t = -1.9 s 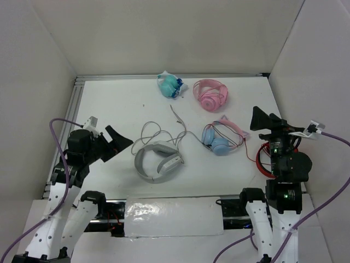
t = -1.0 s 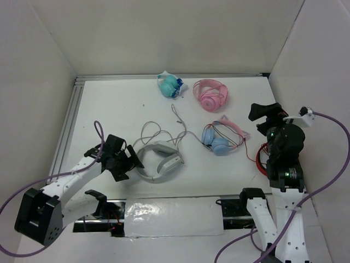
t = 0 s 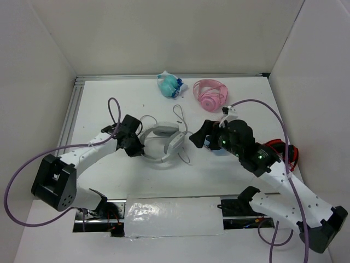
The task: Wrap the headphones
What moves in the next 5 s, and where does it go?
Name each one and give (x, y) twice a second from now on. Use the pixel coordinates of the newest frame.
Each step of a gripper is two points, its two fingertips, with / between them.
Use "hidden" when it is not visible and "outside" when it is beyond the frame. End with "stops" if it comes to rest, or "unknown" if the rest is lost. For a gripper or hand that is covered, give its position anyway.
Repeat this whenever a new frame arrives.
white-grey wired headphones: (162, 142) (165, 129) (167, 123) (167, 121) (166, 123) (162, 130) (157, 129) (148, 130) (144, 128) (144, 124) (167, 111)
robot's left gripper: (142, 153)/(142, 153) (146, 136)/(146, 136) (152, 143)/(152, 143) (149, 146)/(159, 136) (140, 141)/(156, 136) (149, 141)/(153, 141) (142, 140)/(147, 137) (137, 147)/(141, 142) (138, 146)/(142, 140) (138, 147)/(146, 138) (133, 140)/(149, 136)
robot's right gripper: (190, 137)/(206, 137) (166, 140)/(183, 147) (164, 134)/(177, 143) (171, 133)/(178, 137) (180, 133)/(188, 132) (173, 137)/(180, 134) (168, 124)/(188, 122) (156, 129)/(177, 132) (154, 136)/(173, 140) (166, 132)/(169, 132) (187, 119)/(191, 120)

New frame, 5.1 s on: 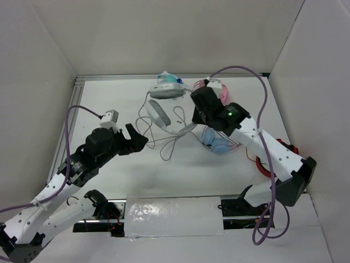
white-grey wired headphones: (173, 108) (185, 102) (187, 87) (194, 68) (182, 64) (183, 67) (170, 99) (171, 120) (173, 135) (175, 140) (170, 113)
robot's left gripper: (131, 141)/(147, 138) (142, 127)/(157, 131) (158, 119)/(168, 126) (169, 124)/(169, 124) (172, 125)/(173, 126) (174, 136)/(174, 136) (152, 135)/(153, 135) (144, 123)/(147, 125) (140, 102)/(150, 110) (143, 96)/(149, 101) (144, 104)/(155, 109)
robot's right gripper: (195, 115)/(198, 116) (206, 112)/(210, 113) (200, 96)/(203, 97) (207, 83)/(209, 85) (183, 91)/(184, 93) (198, 87)/(201, 89) (192, 99)/(195, 99) (189, 108)/(191, 106) (189, 120)/(191, 117) (179, 130)/(179, 127) (185, 106)/(188, 104)

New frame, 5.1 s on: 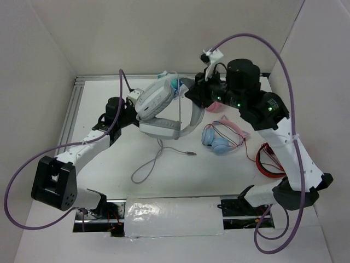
white-grey wired headphones: (168, 107) (164, 93) (204, 52) (201, 77) (178, 102) (171, 125) (164, 131) (160, 110) (173, 99) (176, 98) (172, 96)
robot's left gripper: (146, 112)/(159, 119) (167, 123)/(168, 124) (156, 138)/(156, 138) (142, 130)/(143, 130) (143, 111)/(144, 111) (149, 105)/(149, 105) (157, 117)/(167, 126) (173, 126)/(176, 130) (167, 137)/(171, 141) (171, 146)/(175, 149) (165, 148)/(171, 151)
robot's right gripper: (185, 94)/(187, 92) (181, 89)/(184, 88) (227, 64)/(229, 65) (230, 85)/(232, 86) (198, 100)/(200, 99) (179, 119)/(180, 117) (171, 113)/(173, 111) (176, 97)/(178, 96) (203, 93)/(206, 94) (200, 99)/(203, 101) (202, 98)/(206, 99)

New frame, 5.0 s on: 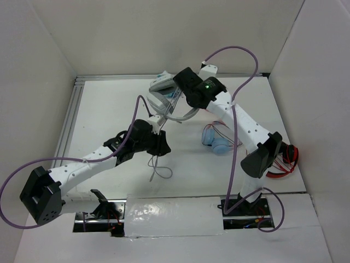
white-grey wired headphones: (172, 98) (173, 72) (172, 61) (159, 76) (160, 78) (164, 76) (188, 63) (209, 58) (184, 101) (169, 136) (168, 145)
robot's left gripper: (165, 148)/(171, 150) (174, 142)/(184, 154) (154, 136)/(168, 147) (151, 121)/(165, 131) (162, 113)/(170, 120) (170, 115)/(171, 117) (157, 138)/(157, 138) (138, 140)/(138, 140) (140, 117)/(140, 117) (135, 88)/(135, 88) (157, 110)/(158, 111)
robot's right gripper: (202, 100)/(205, 101) (201, 72)/(205, 73) (203, 63)/(207, 64) (189, 74)/(192, 74) (191, 75)/(194, 75) (194, 75)/(197, 75) (224, 64)/(227, 65) (238, 68)/(240, 69) (206, 96)/(209, 96) (182, 125)/(183, 123) (178, 127)/(179, 124)

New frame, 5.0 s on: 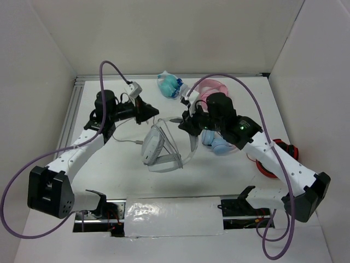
white-grey wired headphones: (168, 145) (164, 135) (162, 128) (168, 135) (168, 132) (168, 127) (172, 103) (188, 80) (207, 75) (184, 111) (162, 147)
robot's left gripper: (158, 110)/(158, 111) (168, 123)/(172, 137) (172, 127)/(177, 141) (136, 93)/(149, 98) (152, 141)/(159, 152) (167, 136)/(174, 144) (177, 146)/(177, 146) (165, 151)/(165, 151) (157, 155)/(157, 155) (152, 121)/(152, 121) (144, 103)/(144, 103)
robot's right gripper: (178, 127)/(179, 124) (171, 112)/(172, 110) (171, 109)/(172, 108) (176, 115)/(178, 113) (179, 111)/(180, 109) (175, 110)/(176, 108) (176, 98)/(178, 97) (224, 69)/(227, 70) (234, 86)/(237, 87) (207, 105)/(209, 105) (175, 130)/(176, 128)

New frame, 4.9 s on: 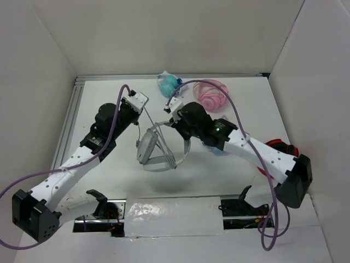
white-grey wired headphones: (162, 147) (160, 150) (155, 139) (155, 131) (162, 109) (172, 100) (172, 131) (168, 140) (161, 141) stops
robot's left gripper: (143, 102)/(143, 102) (147, 114)/(157, 126) (159, 121)/(165, 137) (169, 134)/(172, 146) (169, 146)/(169, 146) (173, 148)/(174, 148) (168, 149)/(171, 151) (172, 140)/(173, 141) (171, 125)/(178, 133) (171, 120)/(183, 132) (166, 106)/(179, 119)
robot's right gripper: (177, 130)/(179, 128) (171, 129)/(173, 126) (169, 124)/(170, 122) (169, 114)/(171, 112) (191, 98)/(194, 98) (202, 100)/(205, 101) (199, 119)/(201, 118) (182, 132)/(184, 130) (181, 134)/(183, 133) (181, 134)/(183, 133) (183, 136)/(186, 136)

